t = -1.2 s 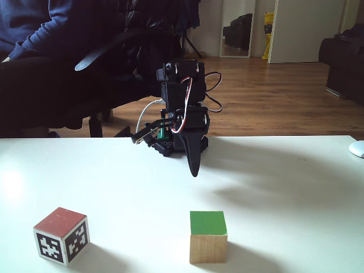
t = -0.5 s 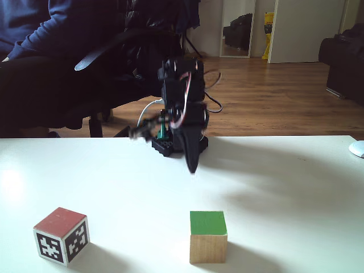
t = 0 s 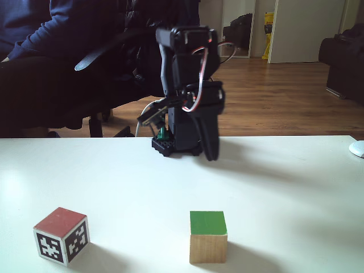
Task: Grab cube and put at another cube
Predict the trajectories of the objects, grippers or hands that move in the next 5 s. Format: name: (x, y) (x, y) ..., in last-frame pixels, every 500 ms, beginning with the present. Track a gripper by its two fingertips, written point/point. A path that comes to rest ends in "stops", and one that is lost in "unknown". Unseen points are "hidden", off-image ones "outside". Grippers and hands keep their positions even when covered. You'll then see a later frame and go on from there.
green-topped wooden cube: (208, 237) (208, 237) (208, 237) (208, 237) (208, 237) (208, 237) (204, 223) (177, 211) (136, 205) (100, 199) (63, 200)
gripper: (212, 162)/(214, 162) (220, 174)/(225, 188) (214, 193)/(218, 216) (216, 211)/(221, 242) (212, 229)/(214, 266) (208, 239)/(208, 263) (206, 234)/(205, 254) (185, 210)/(178, 224) (148, 211)/(132, 224) (113, 199)/(91, 211) (80, 206)/(52, 220)

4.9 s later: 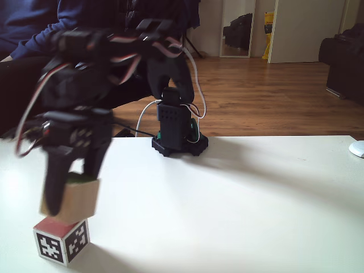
green-topped wooden cube: (71, 197) (43, 208) (46, 208) (52, 207) (60, 205) (66, 203) stops
gripper: (84, 202)/(57, 215) (56, 216)/(24, 230) (58, 216)/(27, 230) (68, 213)/(40, 229) (78, 208)/(51, 224) (81, 202)/(46, 223) (78, 195)/(28, 221) (138, 139)/(109, 151) (199, 162)/(199, 158) (200, 175)/(200, 175) (199, 175)/(199, 175)

